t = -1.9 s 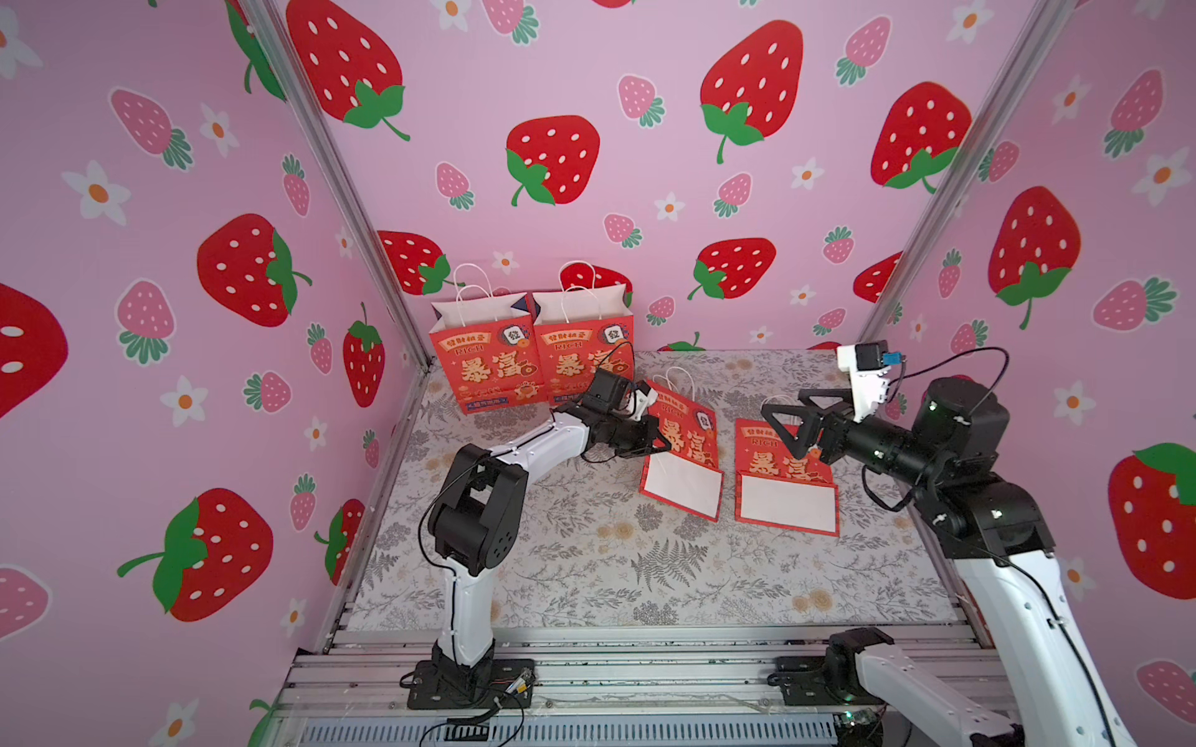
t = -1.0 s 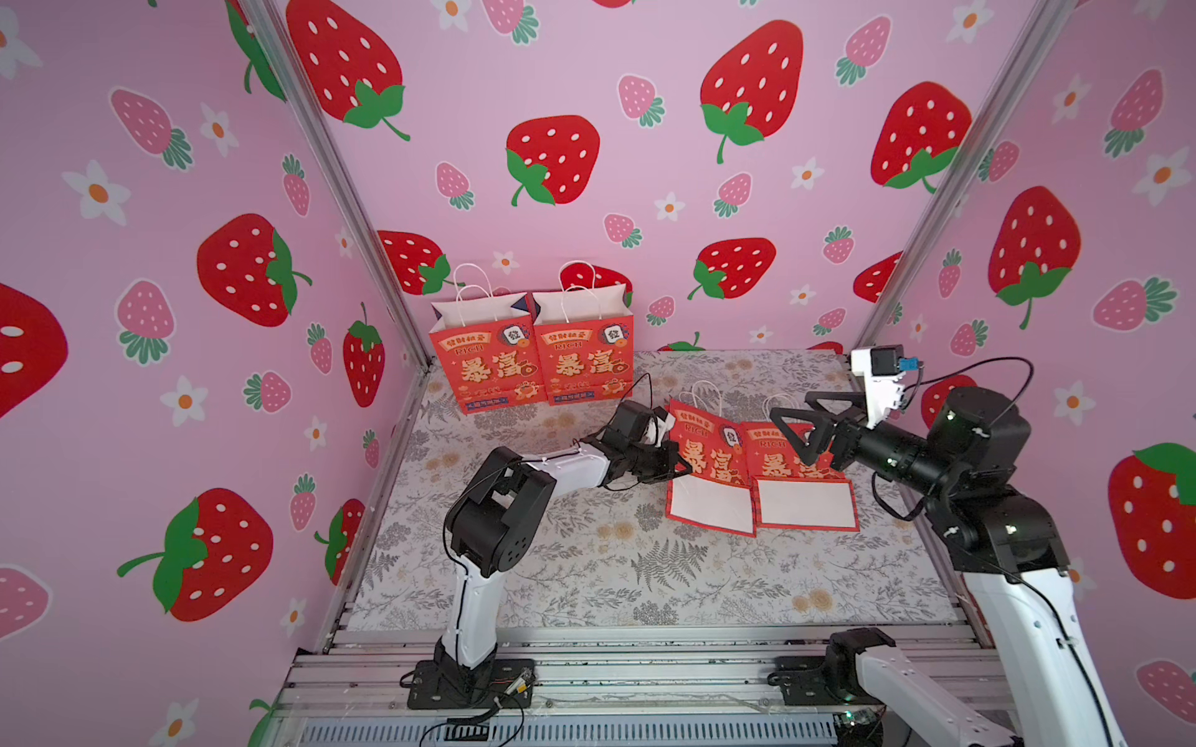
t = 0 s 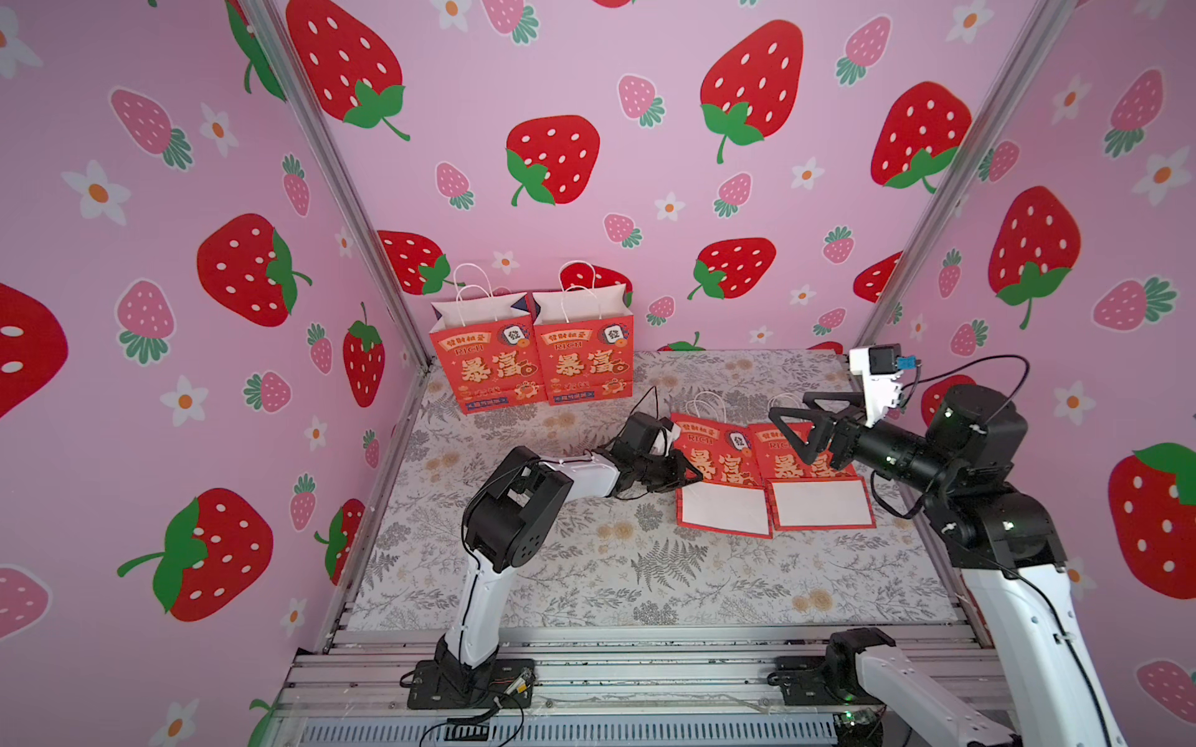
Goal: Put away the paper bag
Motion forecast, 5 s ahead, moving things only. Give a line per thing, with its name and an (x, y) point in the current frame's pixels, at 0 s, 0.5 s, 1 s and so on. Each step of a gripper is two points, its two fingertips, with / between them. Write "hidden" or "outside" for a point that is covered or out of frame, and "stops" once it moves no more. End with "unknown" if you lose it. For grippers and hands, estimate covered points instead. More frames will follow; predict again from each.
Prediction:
red paper bag with white handles: (583, 345) (583, 345) (583, 345) (583, 345) (583, 345) (583, 345) (583, 345) (588, 348) (597, 352) (604, 366) (607, 420)
robot's left gripper: (698, 480)/(704, 478) (693, 482)/(704, 478) (683, 486)/(715, 476) (631, 424)/(675, 424) (542, 405)/(584, 399) (512, 399)/(555, 392) (518, 349)/(556, 348) (545, 338)/(568, 338) (565, 348)/(570, 348) (586, 371)/(587, 372) (579, 435)/(580, 435)
robot's right gripper: (773, 411)/(805, 396) (771, 409)/(802, 395) (771, 410)/(801, 395) (753, 409)/(782, 400) (698, 405)/(722, 398) (651, 366)/(677, 363) (651, 376)/(674, 373) (654, 376)/(675, 371) (658, 375)/(678, 370) (669, 381)/(689, 374) (686, 382)/(706, 377)

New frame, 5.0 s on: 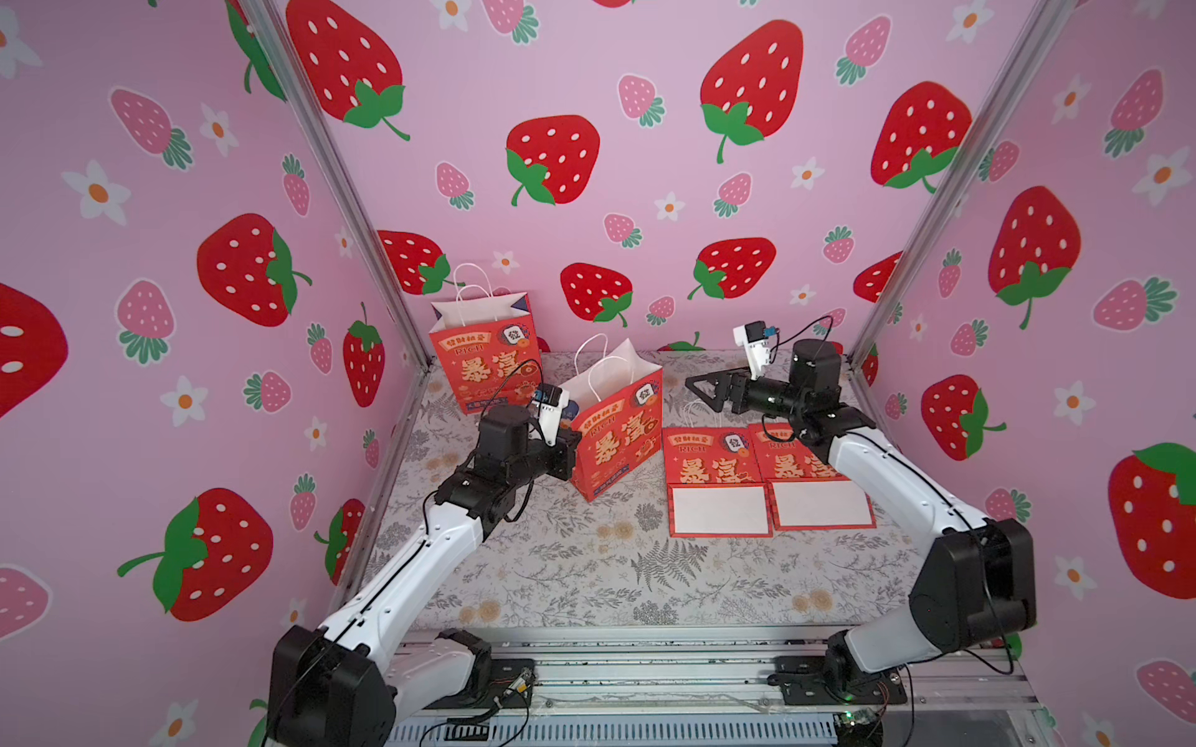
red paper bag with white handles: (607, 420) (609, 424) (611, 422) (607, 415) (598, 443) (607, 431) (602, 426) (594, 413) (604, 416) (600, 403) (609, 409)
robot's left gripper: (579, 435)/(580, 435) (566, 452)/(595, 464) (569, 448)/(589, 455) (580, 451)/(581, 452) (576, 427)/(577, 427) (575, 405)/(576, 406) (576, 397)/(577, 398) (573, 390)/(574, 391) stops
robot's right gripper: (686, 382)/(706, 377) (689, 389)/(707, 384) (689, 391)/(707, 386) (697, 390)/(713, 385) (725, 390)/(731, 391) (699, 412)/(689, 410) (682, 407)/(673, 402) (665, 401)/(660, 396) (668, 394)/(668, 391) (662, 386)/(660, 383) (663, 382)/(662, 382)

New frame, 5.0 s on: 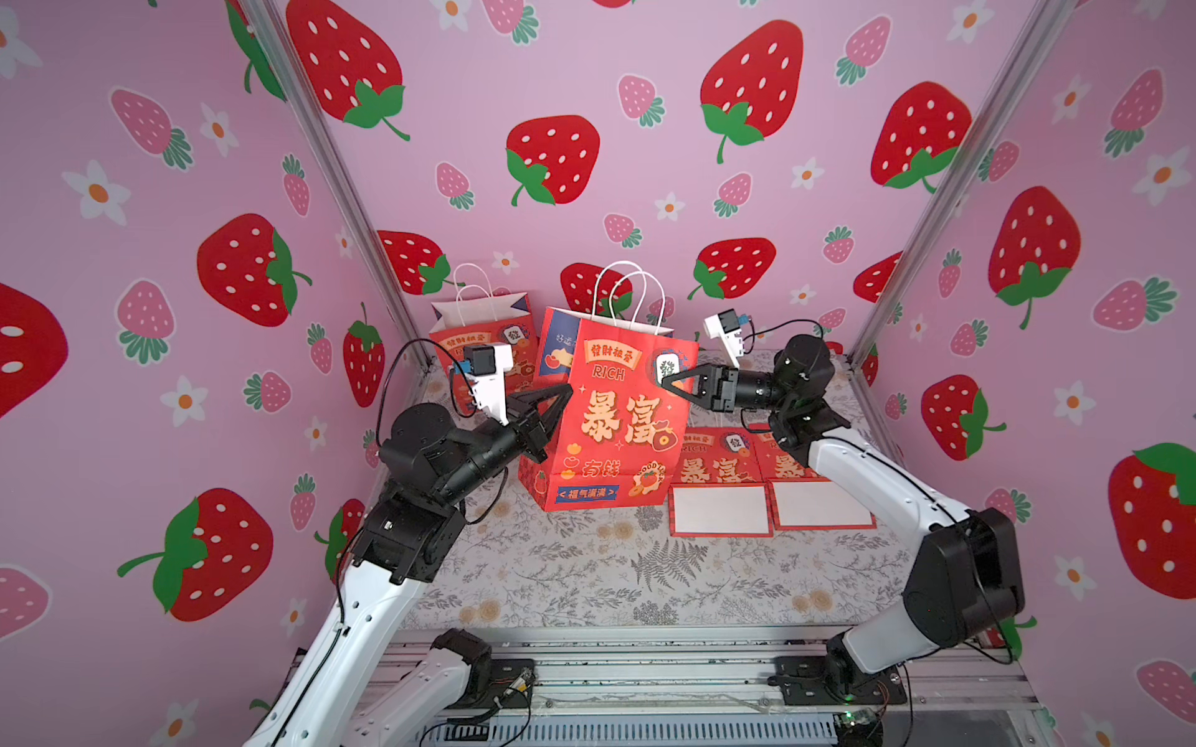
red paper bag with white handles: (609, 409) (652, 403) (682, 424) (686, 423) (677, 435) (671, 443) (673, 456) (673, 465) stops
robot's left gripper: (571, 388)/(572, 388) (559, 396)/(584, 404) (535, 420)/(576, 434) (566, 431)/(595, 454) (590, 433)/(608, 451) (602, 428)/(615, 449) (606, 422)/(616, 451) (598, 417)/(608, 451) (623, 438)/(629, 453) stops
robot's right gripper: (663, 382)/(662, 382) (706, 376)/(706, 375) (743, 389)/(742, 388) (751, 379)/(750, 379) (735, 390)/(734, 390) (721, 400)/(721, 400) (726, 409)/(726, 409) (728, 418)/(727, 417) (717, 425)/(717, 424) stops

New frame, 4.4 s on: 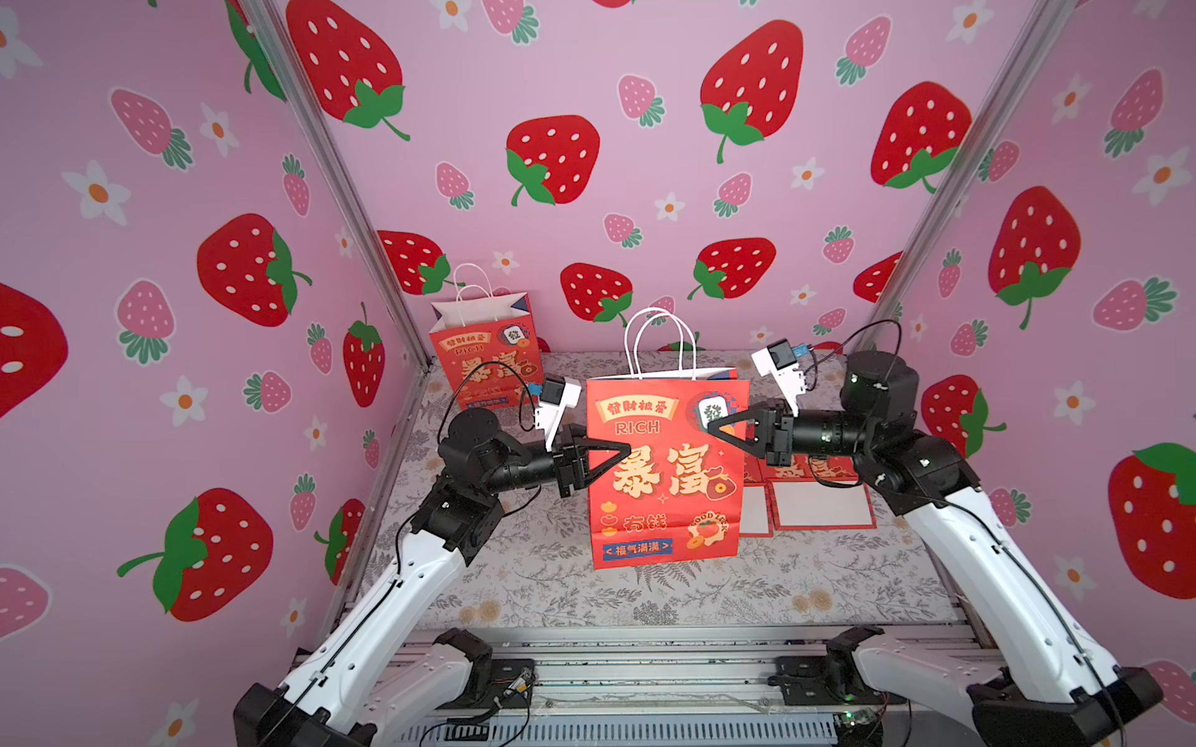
red paper bag with white handles: (667, 469) (668, 467) (668, 466) (667, 464) (654, 457) (648, 447) (662, 433) (671, 410) stops
robot's left gripper: (626, 441)/(630, 450) (624, 439)/(630, 450) (628, 442)/(631, 451) (631, 445)/(635, 454) (631, 449)/(632, 449) (615, 433)/(615, 434) (627, 408)/(627, 409) (628, 389)/(628, 390) (644, 375)/(644, 375) stops
robot's right gripper: (710, 427)/(710, 426) (710, 427)/(710, 427) (710, 426)/(711, 425) (710, 424)/(710, 423) (708, 429)/(712, 421) (743, 457)/(768, 443) (736, 438)/(748, 435) (749, 468)/(752, 449) (748, 465)/(742, 444) (728, 457)/(727, 437) (716, 450)/(715, 432)

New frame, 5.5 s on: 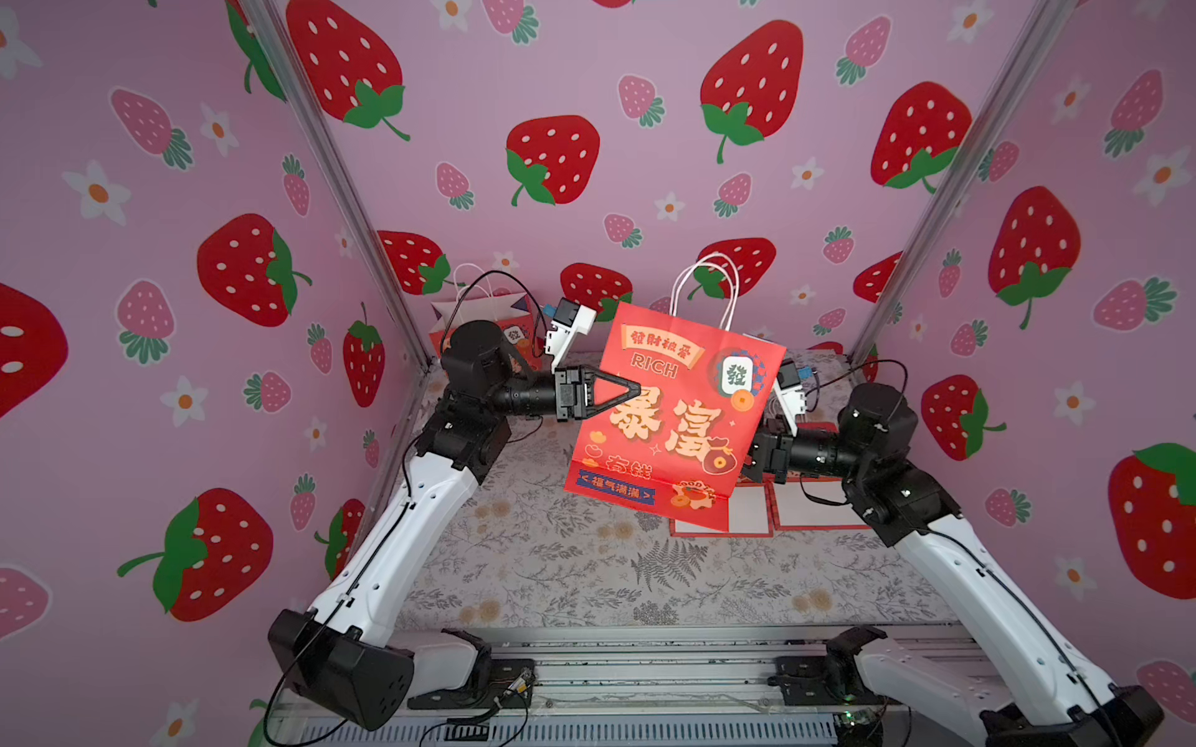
red paper bag with white handles: (676, 415) (664, 446) (665, 436) (676, 430) (683, 433) (685, 440) (689, 447) (698, 446) stops
robot's left gripper: (640, 390)/(640, 390) (633, 422)/(633, 422) (628, 409)/(628, 409) (640, 407)/(640, 407) (650, 411)/(650, 411) (653, 414)/(653, 415) (639, 425)/(653, 437) (603, 427)/(633, 442) (627, 443)/(649, 464) (655, 451)/(662, 469) (669, 463)/(669, 464)
robot's right gripper: (707, 445)/(709, 430) (730, 447)/(722, 421) (749, 456)/(728, 421) (734, 445)/(722, 419) (719, 436)/(715, 417) (718, 430)/(718, 423) (708, 441)/(708, 440) (733, 421)/(733, 420) stops

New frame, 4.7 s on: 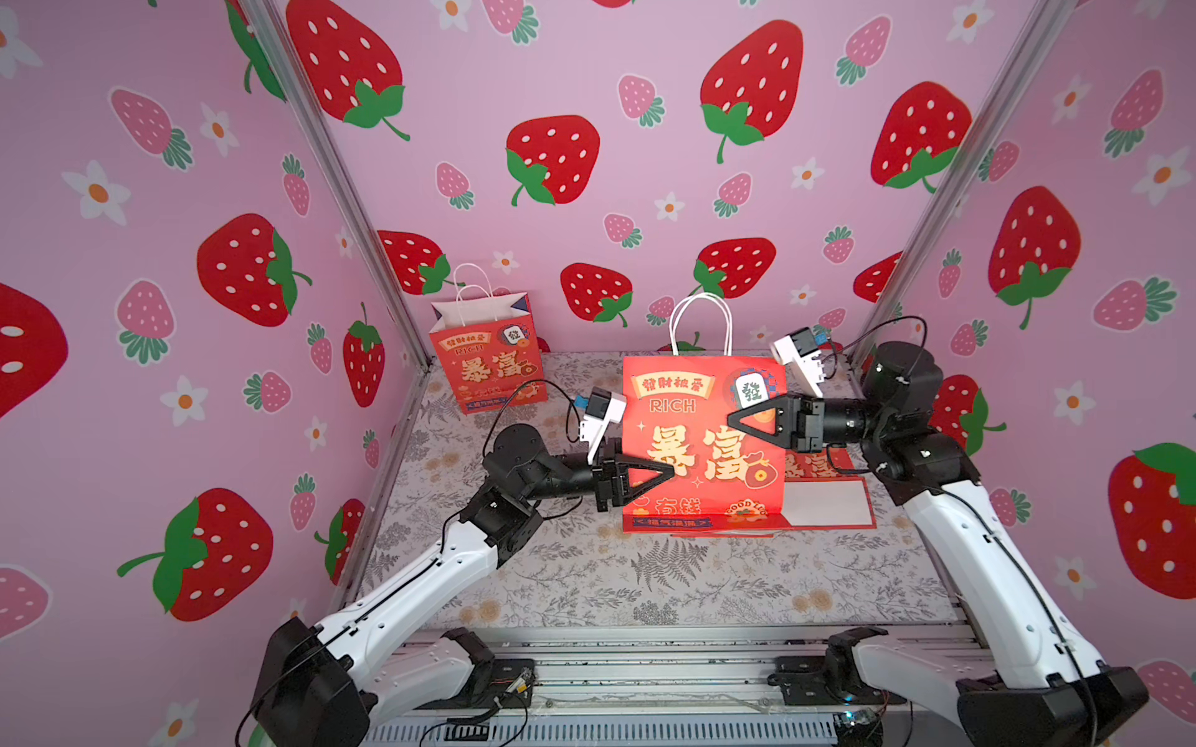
red paper bag with white handles: (705, 443) (701, 443) (698, 444) (695, 444) (711, 426) (700, 418) (682, 429) (666, 439) (662, 431) (657, 433) (662, 443)
robot's left gripper: (669, 460)/(672, 470) (665, 460)/(665, 460) (663, 458)/(664, 458) (632, 448)/(650, 474) (602, 439)/(627, 471) (618, 447)/(641, 474) (623, 444)/(643, 471) (637, 457)/(637, 459) (635, 457)/(635, 457) (631, 458)/(631, 459) (632, 459)/(634, 468)
robot's right gripper: (730, 419)/(729, 419) (733, 437)/(725, 428) (719, 455)/(717, 451) (717, 451)/(717, 450) (729, 427)/(730, 426) (722, 413)/(723, 413) (700, 429)/(700, 429) (691, 443)/(690, 441) (687, 462)/(685, 448) (685, 467)/(686, 453) (687, 466)/(687, 465)

